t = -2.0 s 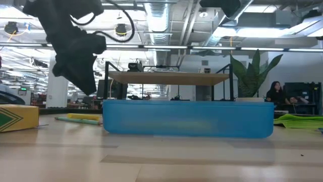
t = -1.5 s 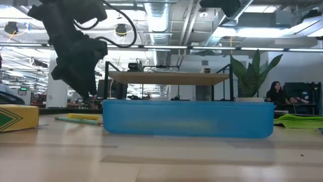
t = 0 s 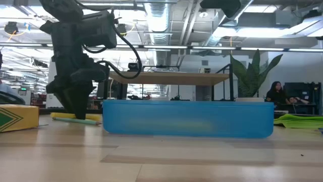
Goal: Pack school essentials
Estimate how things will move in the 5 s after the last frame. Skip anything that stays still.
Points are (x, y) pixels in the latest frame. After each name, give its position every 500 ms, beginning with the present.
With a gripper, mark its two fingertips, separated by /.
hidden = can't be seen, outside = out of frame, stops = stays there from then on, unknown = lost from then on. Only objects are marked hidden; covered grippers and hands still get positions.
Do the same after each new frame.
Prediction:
yellow marker: (76, 116) (76, 108) (116, 89) (156, 69) (174, 119) (174, 121) stops
robot's left gripper: (75, 124)/(79, 125) (84, 110)/(84, 110) (121, 61)/(121, 61) (156, 77)/(156, 76) (164, 100)/(163, 99) (134, 88)/(132, 88) (118, 67)/(117, 65) (121, 47)/(120, 44) (123, 44)/(122, 41) stops
robot's right gripper: outside/(203, 6) outside/(203, 6) outside/(202, 7) outside/(203, 9) (207, 3)/(202, 12) (199, 13)/(196, 20) (197, 14)/(195, 21) (196, 13)/(194, 20) (196, 13)/(194, 20) (195, 14)/(194, 22) (195, 18)/(195, 25)

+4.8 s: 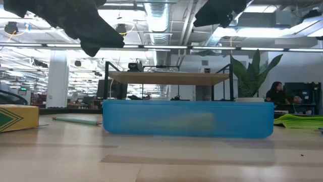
mint green pencil: (77, 121) (77, 121) (77, 121) (77, 121) (77, 121) (77, 121) (77, 120) (75, 118) (72, 111) (87, 90) (152, 61)
robot's left gripper: (123, 44)/(122, 41) (124, 44)/(123, 42) (124, 44)/(123, 42) (107, 62)/(106, 60) (70, 99)/(65, 100) (62, 118)/(55, 122) (52, 123)/(47, 125) (45, 124)/(45, 124) (36, 112)/(36, 112) (59, 91)/(59, 91) (121, 78)/(121, 78)
robot's right gripper: (197, 17)/(196, 25) (195, 18)/(195, 25) (195, 18)/(194, 26) (193, 20)/(193, 27) (193, 21)/(193, 28) (193, 21)/(193, 28) (194, 20)/(194, 27) (195, 19)/(195, 26) (195, 19)/(195, 26) (195, 18)/(195, 25) (211, 7)/(209, 16)

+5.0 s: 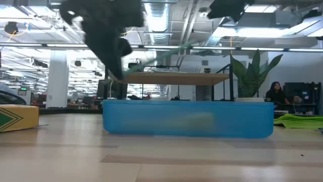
mint green pencil: (152, 61) (191, 87) (194, 107) hidden hidden hidden hidden hidden hidden hidden hidden
robot's left gripper: (121, 78)/(121, 78) (146, 104)/(146, 104) (150, 105)/(146, 104) (154, 37)/(151, 32) outside outside outside outside outside stops
robot's right gripper: (211, 7)/(209, 16) outside outside outside outside/(242, 10) (318, 30)/(302, 39) outside outside outside outside outside

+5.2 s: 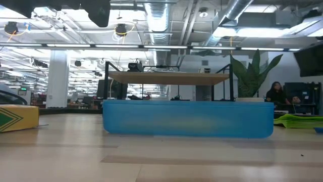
yellow marker: (174, 121) (174, 121) (174, 121) (173, 124) (173, 126) (164, 120) (156, 116) (173, 125) stops
scissors with red and black handles: hidden (321, 84) (229, 81) (202, 107) (207, 119) stops
robot's right gripper: outside (313, 85)/(305, 85) (188, 63)/(186, 65) (180, 103)/(177, 105) (194, 82)/(188, 87) (209, 89)/(206, 91) (216, 128)/(215, 128) (210, 93)/(209, 93) (229, 69)/(228, 70) (317, 97)/(310, 99) outside/(312, 118)

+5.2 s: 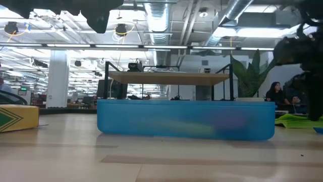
small blue eraser: (320, 130) (320, 130) (320, 130) (320, 123) (289, 108) (239, 92) (199, 79) hidden hidden hidden hidden
robot's right gripper: outside/(313, 119) outside/(322, 138) outside outside (293, 86)/(293, 86) (230, 52)/(230, 52) (193, 74)/(193, 75) (189, 67)/(186, 77) (262, 78)/(256, 82) (306, 108)/(289, 107) outside/(302, 128)

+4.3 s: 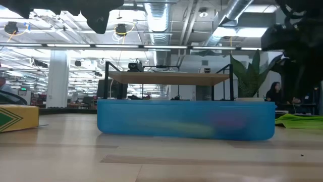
lime green sticky note: (302, 117) (302, 118) (302, 119) (302, 120) (303, 120) (301, 111) (295, 105) (283, 97) (237, 87) (205, 89) (208, 101)
robot's right gripper: (295, 98)/(283, 100) (320, 128)/(299, 121) outside/(303, 129) (320, 131)/(312, 127) (322, 127)/(314, 123) (303, 110)/(302, 110) (295, 98)/(295, 98) (294, 94)/(294, 93) (229, 59)/(229, 59) (205, 91)/(205, 91) (224, 94)/(212, 95)

